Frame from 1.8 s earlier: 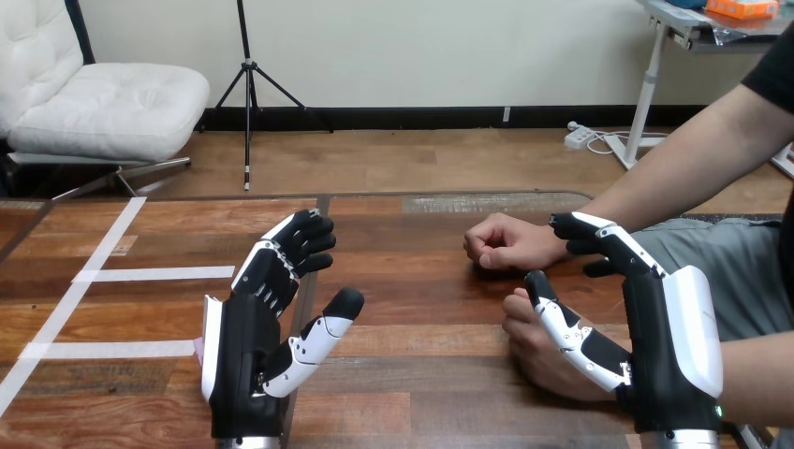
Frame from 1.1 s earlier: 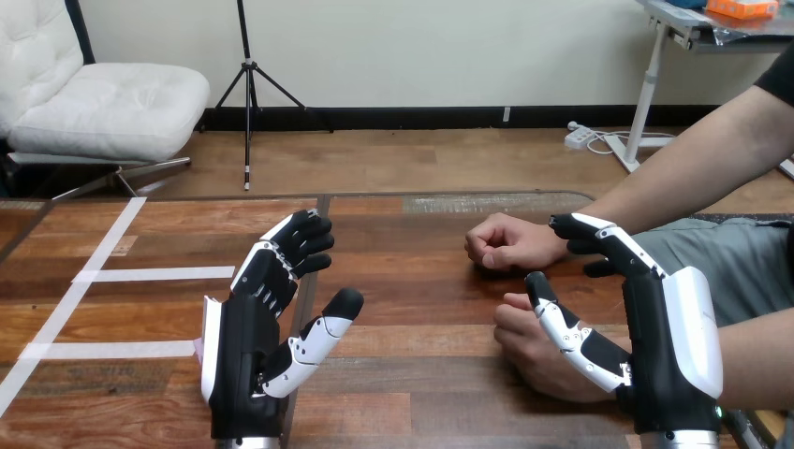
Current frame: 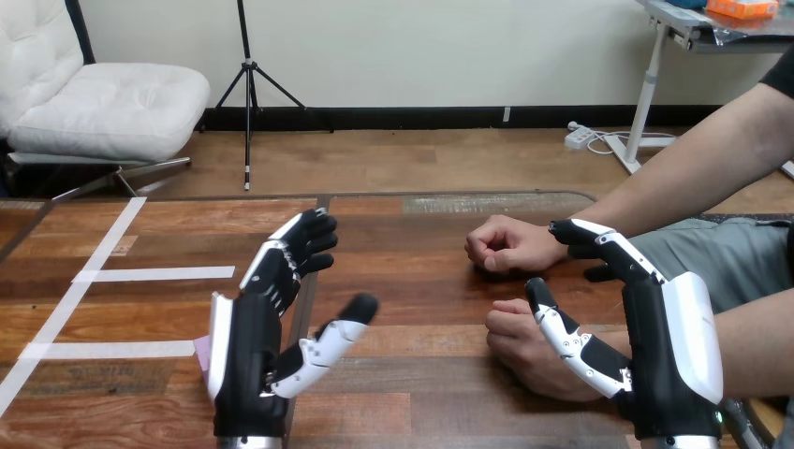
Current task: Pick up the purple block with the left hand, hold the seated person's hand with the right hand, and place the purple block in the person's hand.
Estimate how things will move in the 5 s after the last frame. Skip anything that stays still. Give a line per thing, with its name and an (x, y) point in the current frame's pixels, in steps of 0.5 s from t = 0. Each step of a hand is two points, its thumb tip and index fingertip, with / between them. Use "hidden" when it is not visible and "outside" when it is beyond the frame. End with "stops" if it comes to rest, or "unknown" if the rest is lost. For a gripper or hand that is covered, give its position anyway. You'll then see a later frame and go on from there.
left robot hand: (371, 299)/(328, 215) (376, 333)/(319, 232) (364, 356)/(296, 247) (344, 356)/(268, 245) (336, 346)/(260, 230) (329, 350)/(258, 235) (319, 362)/(253, 257) (315, 379)/(254, 283) (312, 386)/(257, 289) (308, 379)/(257, 284) (304, 381)/(258, 285)
right robot hand: (532, 283)/(551, 227) (534, 291)/(553, 235) (535, 295)/(553, 239) (535, 295)/(553, 239) (535, 294)/(553, 238) (534, 295)/(552, 239) (533, 297)/(551, 241) (533, 297)/(551, 242) (536, 296)/(553, 242) stops

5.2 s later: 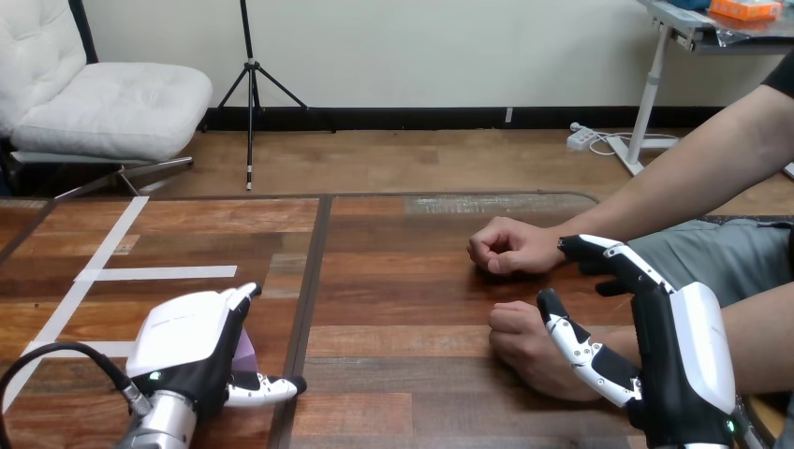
purple block: (226, 360) (226, 360) (224, 361) (212, 360) (203, 360) (201, 360) (202, 360) (202, 360) (204, 360) (208, 360) (212, 360)
left robot hand: (303, 385)/(259, 288) (296, 389)/(252, 296) (294, 384)/(237, 286) (278, 372)/(231, 287) (269, 366)/(230, 298) (266, 362)/(232, 310) (262, 360)/(232, 327) (260, 359)/(233, 339) (261, 359)/(237, 338) (265, 359)/(244, 335) (272, 358)/(252, 331)

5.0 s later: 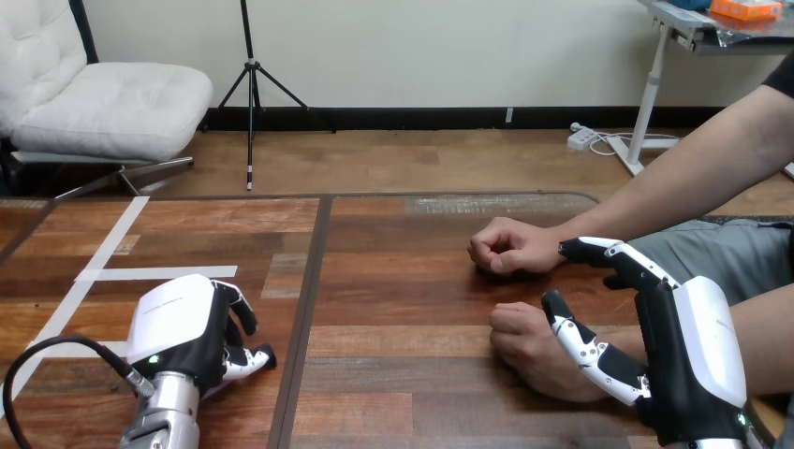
purple block: (212, 360) (217, 361) (222, 362) (226, 362) (230, 361) (238, 357) (249, 350) (262, 339) (275, 327) (291, 314) (302, 316)
left robot hand: (272, 358)/(252, 331) (278, 355)/(259, 330) (285, 352)/(268, 329) (290, 349)/(272, 326) (295, 344)/(278, 323) (302, 338)/(286, 317) (316, 330)/(300, 309) (326, 314)/(306, 290) (341, 296)/(316, 270) (355, 281)/(326, 246) (360, 271)/(330, 234)

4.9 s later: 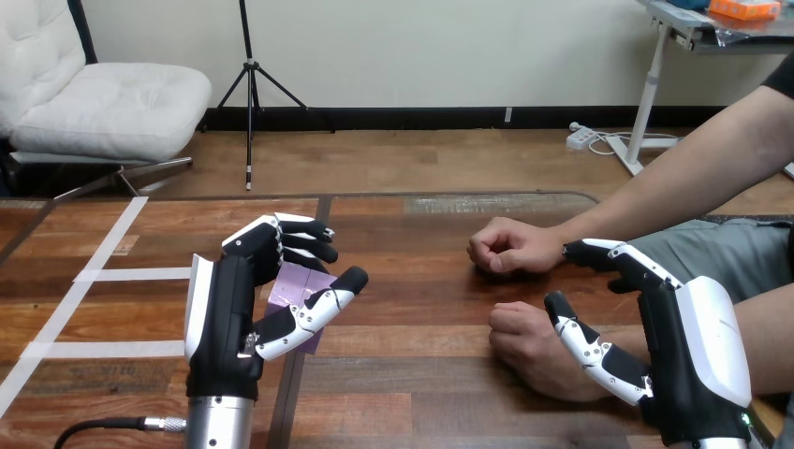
purple block: (299, 308) (313, 350) (315, 376) (317, 403) (319, 419) stops
left robot hand: (361, 272)/(331, 234) (356, 269)/(325, 232) (359, 269)/(327, 231) (363, 269)/(329, 230) (369, 274)/(336, 232) (379, 286)/(351, 239) (394, 320)/(374, 253) (379, 390)/(374, 275) (353, 431)/(352, 300) (343, 445)/(348, 312) (339, 445)/(347, 320)
right robot hand: (552, 296)/(564, 251) (547, 308)/(564, 252) (550, 335)/(569, 251) (553, 362)/(574, 251) (555, 380)/(577, 252) stops

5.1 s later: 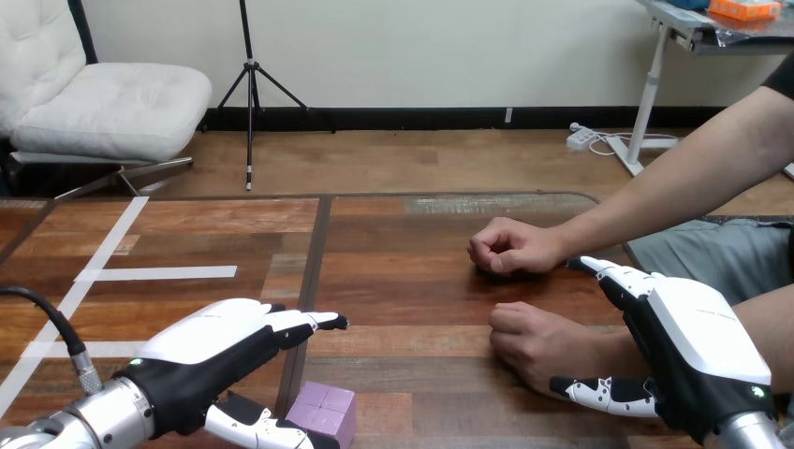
purple block: (319, 419) (319, 419) (319, 419) (325, 421) (334, 425) (343, 430) (350, 433) (349, 433) (348, 433) (332, 433) (301, 435)
left robot hand: (337, 445)/(346, 322) (334, 440)/(337, 325) (339, 443)/(343, 341) (332, 447)/(366, 365) (335, 447)/(390, 381) (352, 447)/(406, 388) (368, 447)/(417, 393) (377, 445)/(409, 394) (386, 441)/(401, 394) (385, 423)/(381, 401) (370, 417)/(361, 411)

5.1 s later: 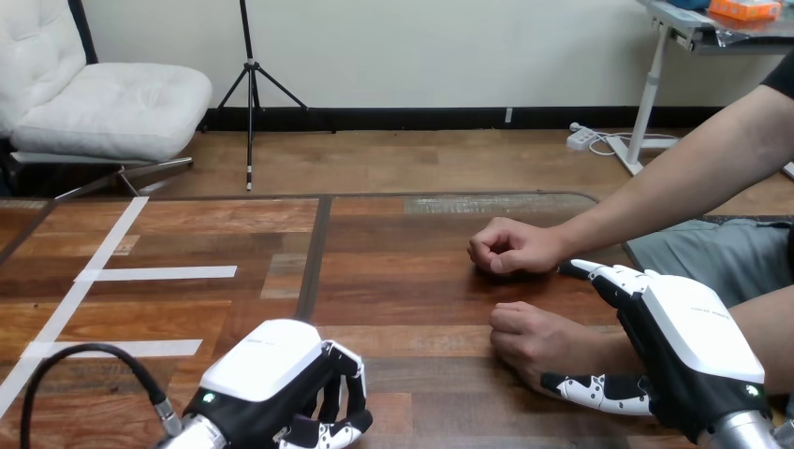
purple block: (295, 435) (290, 438) (290, 438) (290, 438) (287, 438) (280, 441) (279, 442) (279, 442) (283, 440) (292, 435) (295, 433)
left robot hand: (367, 417)/(357, 413) (368, 422)/(358, 418) (371, 424)/(360, 419) (371, 423)/(360, 418) (370, 412)/(361, 405) (372, 390)/(366, 374) (366, 369)/(367, 340) (363, 339)/(366, 306) (368, 327)/(374, 296) (372, 330)/(377, 303) (373, 329)/(377, 303)

